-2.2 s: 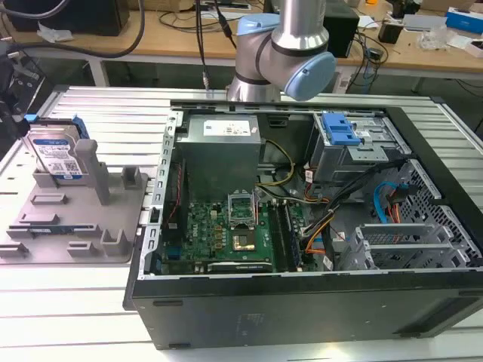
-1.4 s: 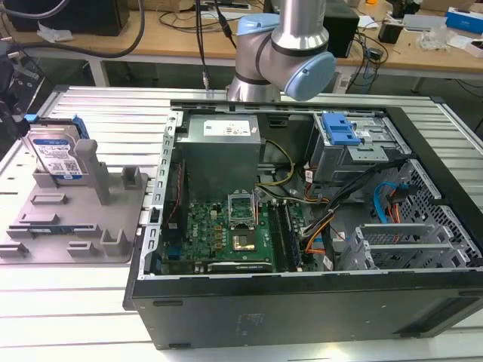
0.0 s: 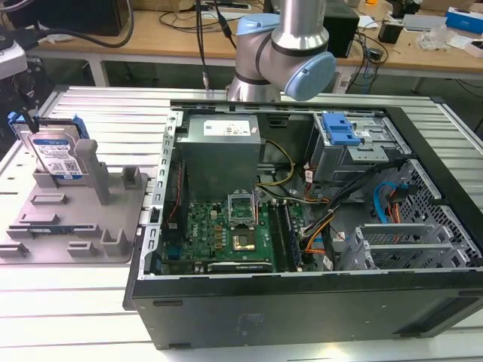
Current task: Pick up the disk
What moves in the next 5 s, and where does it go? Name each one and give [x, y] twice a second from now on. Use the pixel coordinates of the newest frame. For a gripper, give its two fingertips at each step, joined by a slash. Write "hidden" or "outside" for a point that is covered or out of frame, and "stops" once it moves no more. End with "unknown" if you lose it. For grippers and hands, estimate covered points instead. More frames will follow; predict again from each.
black robot gripper: [35, 132]/[36, 123] [35, 131]/[36, 123] [35, 130]/[36, 122] [33, 130]/[36, 122] [34, 128]/[35, 121] [34, 127]/[35, 120] [33, 126]/[35, 119] [32, 126]/[34, 118] [30, 126]/[33, 118] [27, 127]/[33, 119] [22, 128]/[33, 119]

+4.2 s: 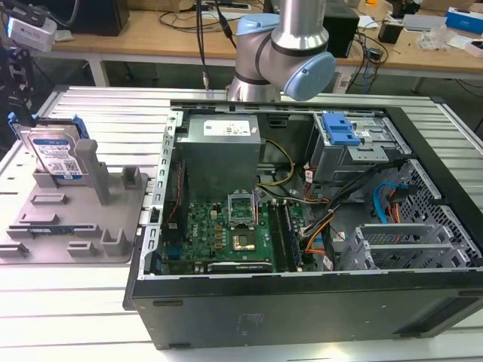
black robot gripper: [29, 126]/[33, 118] [25, 127]/[33, 119] [20, 128]/[33, 119] [15, 129]/[33, 119] [13, 127]/[32, 116] [12, 125]/[30, 114] [10, 123]/[28, 111] [8, 121]/[26, 108] [10, 123]/[27, 108] [15, 126]/[29, 111] [19, 129]/[31, 113]

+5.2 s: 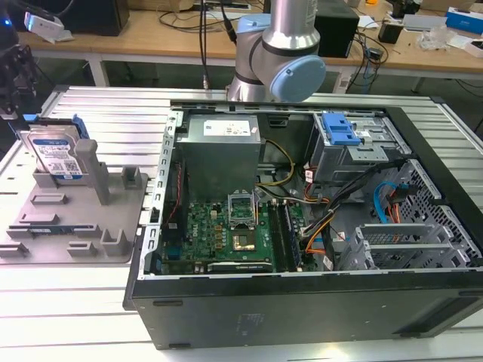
black robot gripper: [20, 130]/[32, 114] [22, 134]/[34, 117] [24, 136]/[36, 119] [25, 138]/[37, 121] [26, 140]/[38, 122] [27, 141]/[39, 124] [28, 142]/[40, 124] stops

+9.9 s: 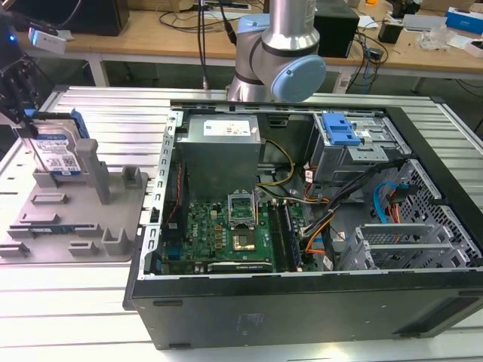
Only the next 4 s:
hard disk in blue caddy: [52, 146] [49, 139] [46, 131] [42, 121] [36, 102] [28, 83] [21, 64] [15, 49] [12, 44]
black robot gripper: [30, 137]/[36, 127] [25, 128]/[31, 118] [19, 119]/[26, 109] [13, 107]/[20, 97] [4, 85]/[9, 76] outside outside outside outside

